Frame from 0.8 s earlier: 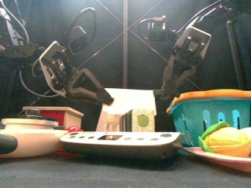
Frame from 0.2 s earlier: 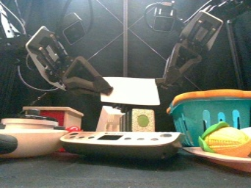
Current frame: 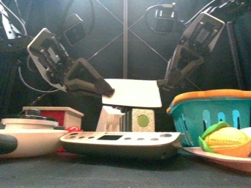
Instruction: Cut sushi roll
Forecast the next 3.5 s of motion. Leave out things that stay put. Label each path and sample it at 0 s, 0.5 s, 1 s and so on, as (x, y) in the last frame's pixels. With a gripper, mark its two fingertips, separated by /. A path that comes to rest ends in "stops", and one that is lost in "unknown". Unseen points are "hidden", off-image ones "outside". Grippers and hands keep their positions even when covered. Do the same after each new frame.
white toy cleaver: (132, 93) (133, 95) (133, 96) (133, 97) (133, 98) (134, 103) (136, 111) (136, 116)
left gripper: (114, 91)/(112, 91) (115, 94)/(112, 93) (115, 95)/(112, 95) (115, 97)/(113, 96) (116, 98)/(113, 97) (117, 102)/(114, 101) (117, 111)/(115, 109) (117, 115)/(115, 114)
right gripper: (166, 86)/(164, 83) (166, 87)/(164, 84) (166, 88)/(164, 85) (166, 89)/(164, 86) (167, 90)/(165, 88) (170, 94)/(167, 92) (173, 103)/(171, 100) (175, 109)/(173, 105)

